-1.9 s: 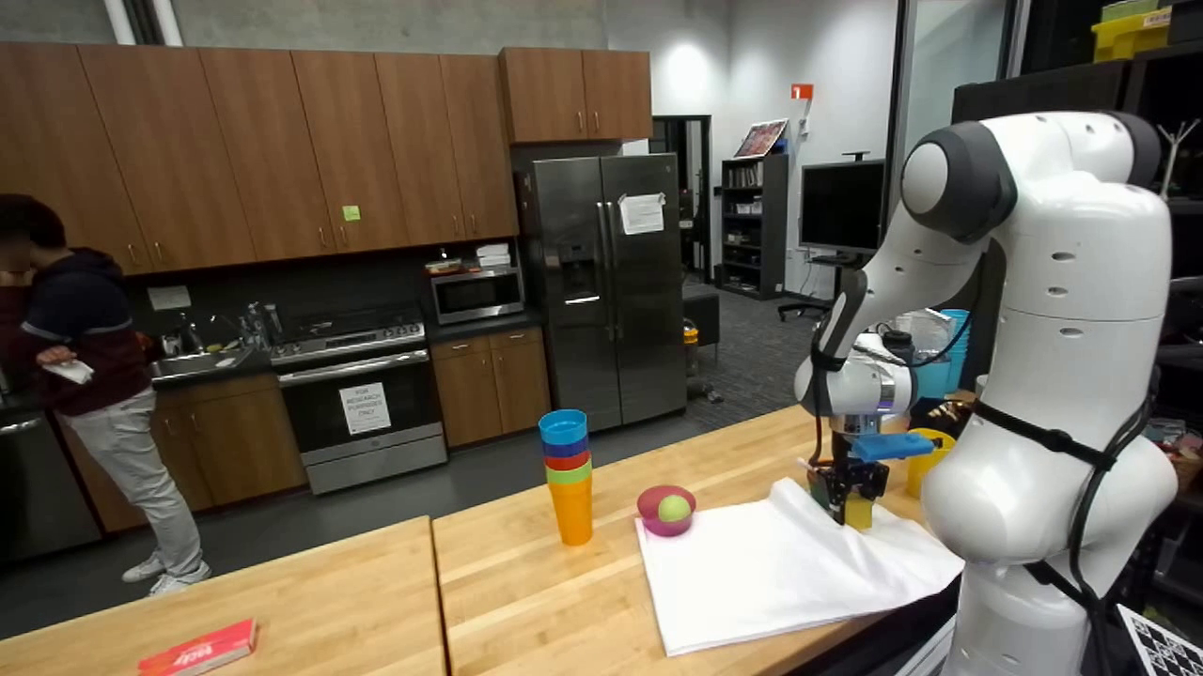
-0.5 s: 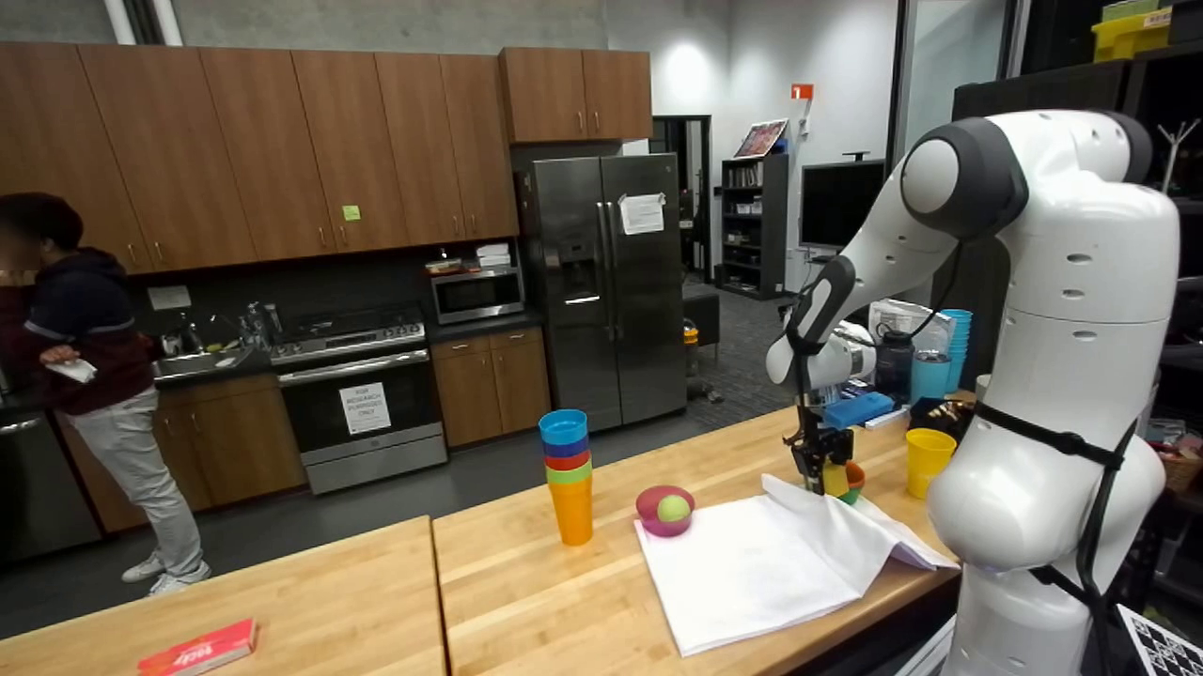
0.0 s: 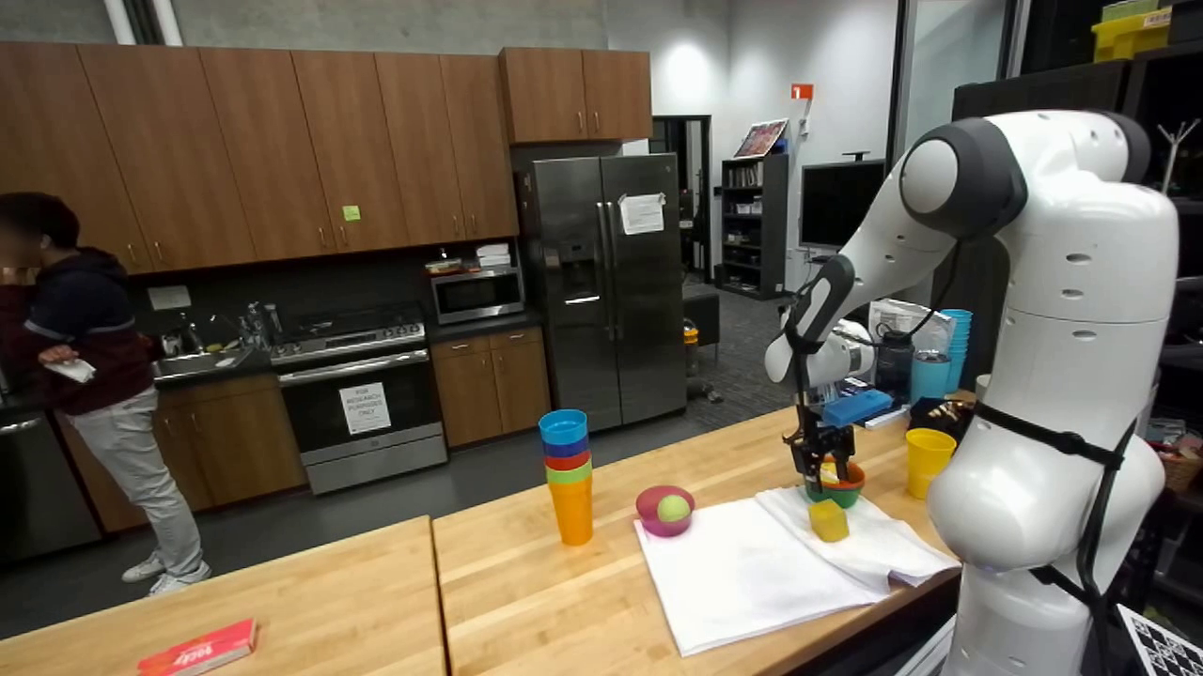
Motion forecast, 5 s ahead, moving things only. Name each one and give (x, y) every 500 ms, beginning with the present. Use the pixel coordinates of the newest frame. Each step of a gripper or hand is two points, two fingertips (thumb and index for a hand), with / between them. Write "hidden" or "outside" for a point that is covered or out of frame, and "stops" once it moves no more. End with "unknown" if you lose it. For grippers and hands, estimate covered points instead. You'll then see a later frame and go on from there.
gripper: (842, 481)/(819, 493) (847, 481)/(816, 496) (858, 495)/(823, 511) (862, 502)/(821, 516) (863, 503)/(827, 516) (865, 506)/(832, 518) (870, 504)/(826, 519) (868, 504)/(824, 518) (859, 505)/(814, 514) (865, 516)/(820, 525) (861, 521)/(833, 528)

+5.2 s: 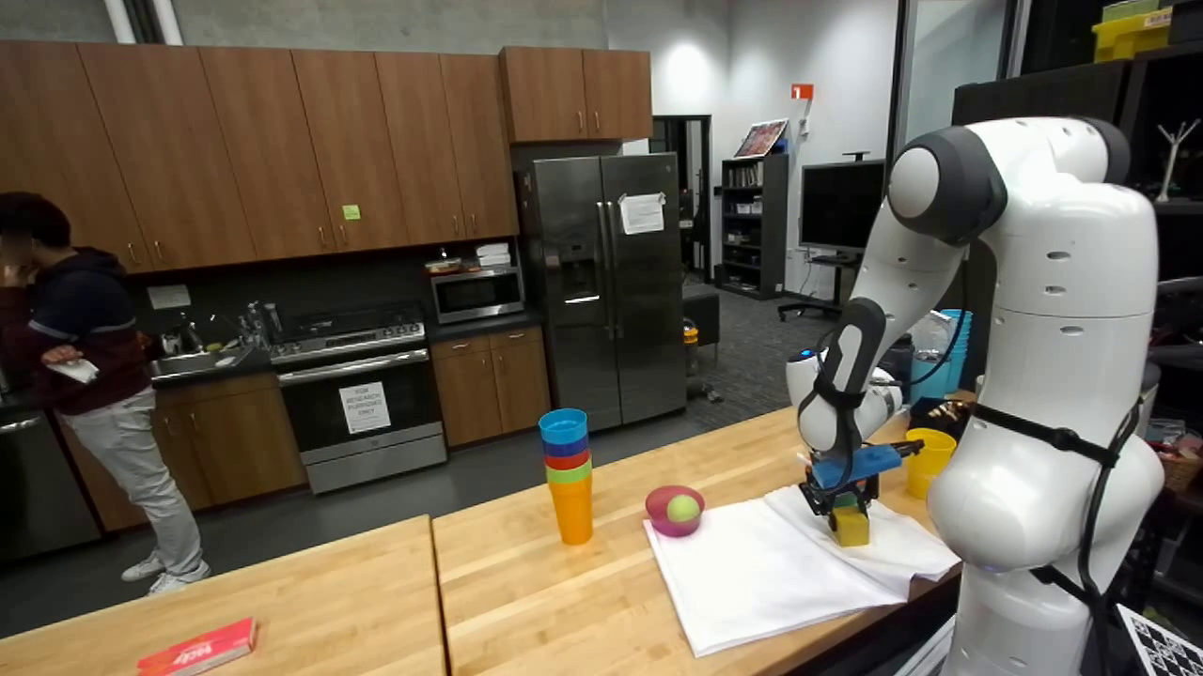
gripper: (862, 520)/(835, 528) (858, 509)/(832, 520) (847, 493)/(821, 505) (850, 489)/(816, 503) (854, 485)/(813, 501) (860, 494)/(814, 503) (864, 508)/(817, 518) (864, 508)/(817, 518) (876, 511)/(835, 532) (884, 513)/(850, 535) (882, 516)/(857, 534)

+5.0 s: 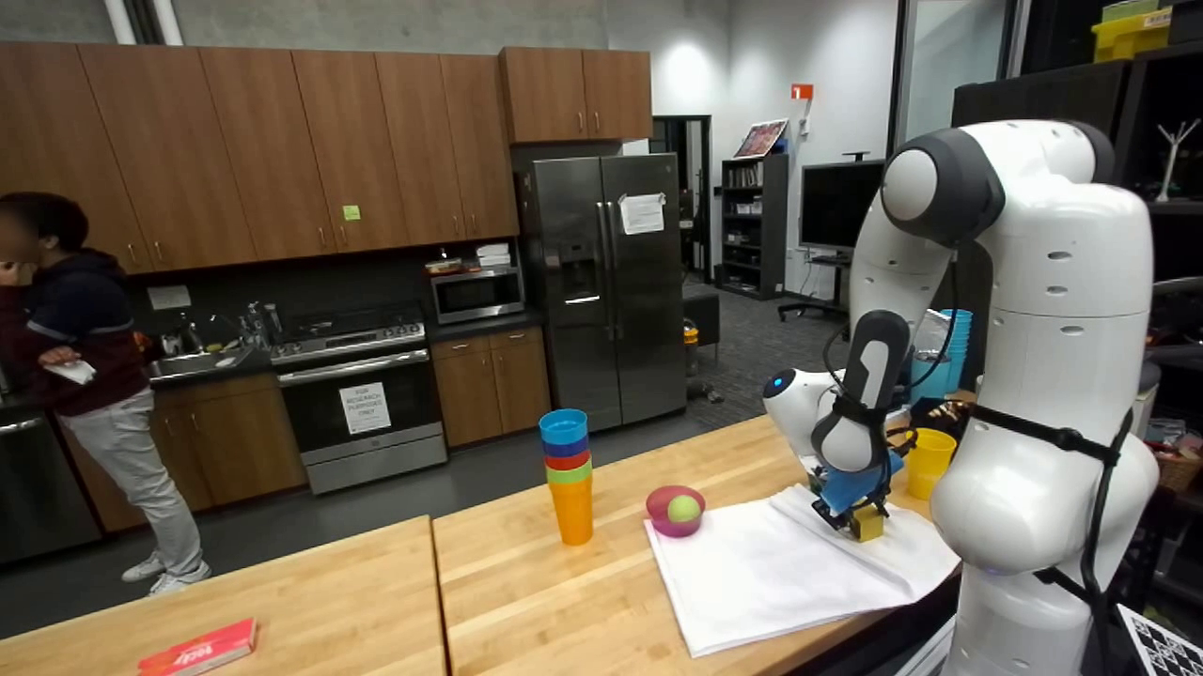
yellow block: (865, 522) (865, 522) (845, 504) (816, 484) (784, 466) (757, 469) (761, 463) (756, 472) stops
hand on the right: (58, 351)/(39, 359) (62, 351)/(43, 359) (65, 351)/(47, 359) (67, 350)/(48, 358) (69, 351)/(50, 358) (71, 349)/(52, 357) (71, 349)/(53, 357) (82, 348)/(64, 357) (89, 347)/(70, 357) (87, 346)/(68, 357) (76, 346)/(57, 356)
gripper: (882, 516)/(857, 534) (882, 515)/(858, 533) (862, 500)/(838, 518) (832, 469)/(809, 487) (798, 456)/(777, 474) (772, 464)/(753, 482) (777, 454)/(758, 472) (771, 467)/(753, 484) (771, 471)/(747, 495) (766, 467)/(740, 493) (746, 443)/(718, 468)

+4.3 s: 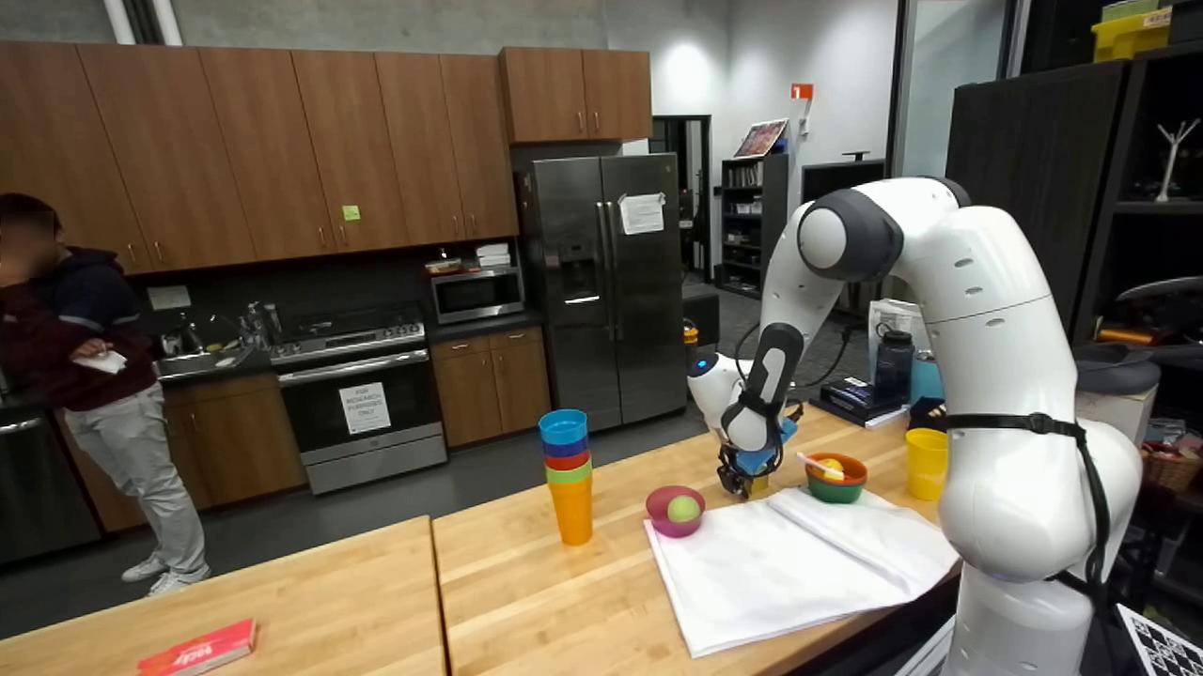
hand on the right: (90, 346)/(71, 357) (79, 346)/(61, 356) (68, 347)/(50, 356) (58, 347)/(39, 355) (57, 348)/(39, 355) (57, 349)/(38, 355) (60, 348)/(42, 354) (66, 346)/(48, 353) (72, 344)/(55, 351) (79, 345)/(62, 353) (87, 347)/(69, 355)
gripper: (771, 470)/(746, 494) (749, 450)/(722, 476) (753, 424)/(722, 447) (756, 415)/(725, 439) (758, 406)/(728, 430) (773, 371)/(738, 385) (778, 372)/(742, 377) (778, 373)/(742, 378) (782, 387)/(743, 390) (795, 407)/(753, 409) (795, 407)/(753, 410)

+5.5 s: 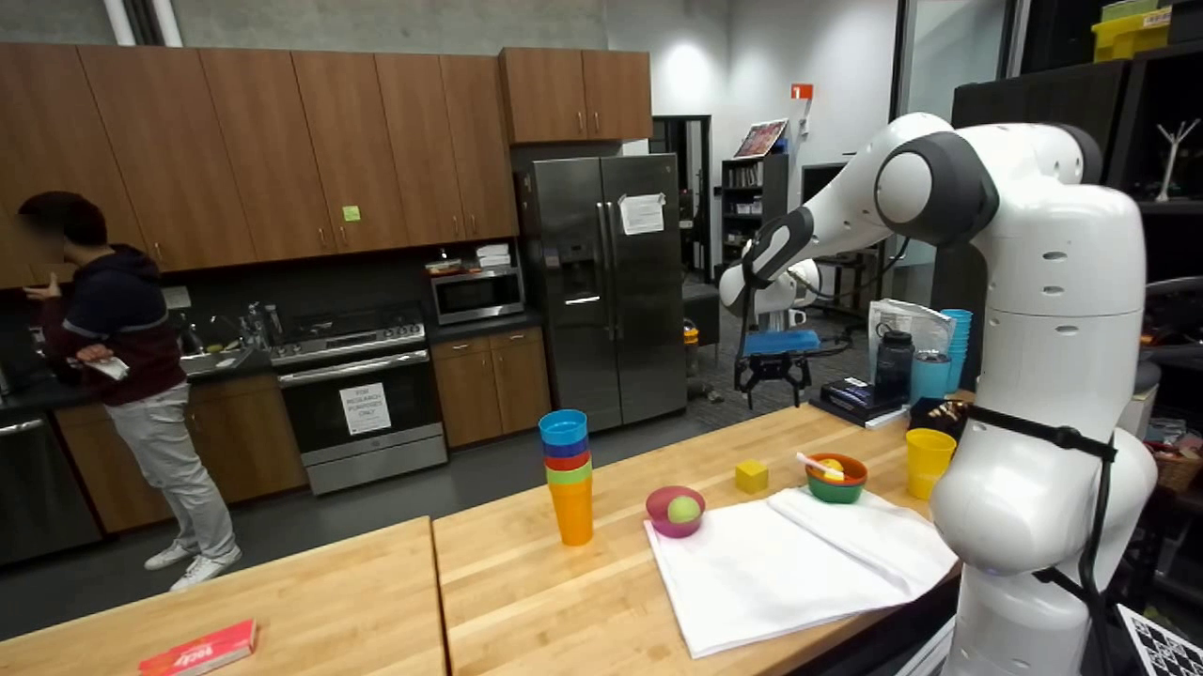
hand on the left: (53, 276)/(26, 289) (59, 275)/(45, 284) (63, 275)/(45, 285) (62, 274)/(45, 285) outside outside (73, 271)/(65, 278) stops
gripper: (795, 407)/(753, 410) (798, 409)/(756, 413) (815, 401)/(775, 413) (816, 405)/(777, 418) (815, 405)/(777, 418) (804, 410)/(775, 430) (810, 417)/(789, 442) (809, 417)/(788, 442) (791, 426)/(780, 453) (806, 446)/(806, 474) (841, 424)/(843, 453)

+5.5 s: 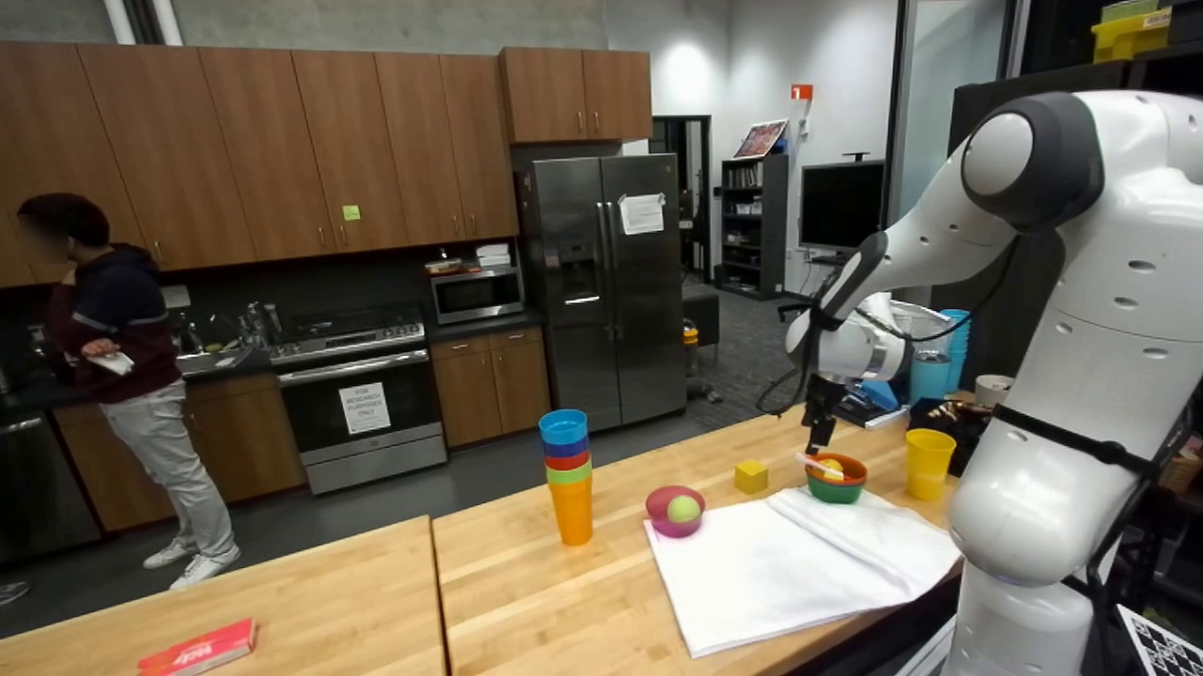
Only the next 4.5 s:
hand on the left: (75, 270)/(66, 276) (77, 276)/(65, 282) (75, 276)/(58, 282) (82, 274)/(69, 280) (89, 271)/(80, 279) (94, 269)/(86, 276) (98, 267)/(87, 273) (93, 269)/(77, 273) (56, 281)/(35, 281) (43, 272)/(24, 272)
hand on the right: (102, 344)/(83, 351) (105, 345)/(87, 353) (107, 344)/(88, 351) (110, 346)/(91, 353) (113, 348)/(95, 356) (120, 348)/(101, 356) (128, 347)/(110, 354) (137, 345)/(119, 353) (140, 344)/(122, 354) (122, 346)/(103, 357)
gripper: (805, 427)/(810, 454) (759, 428)/(764, 451) (782, 432)/(788, 456) (784, 438)/(788, 462) (789, 444)/(792, 470) (800, 430)/(801, 456) (804, 439)/(803, 463) (835, 459)/(830, 483) stops

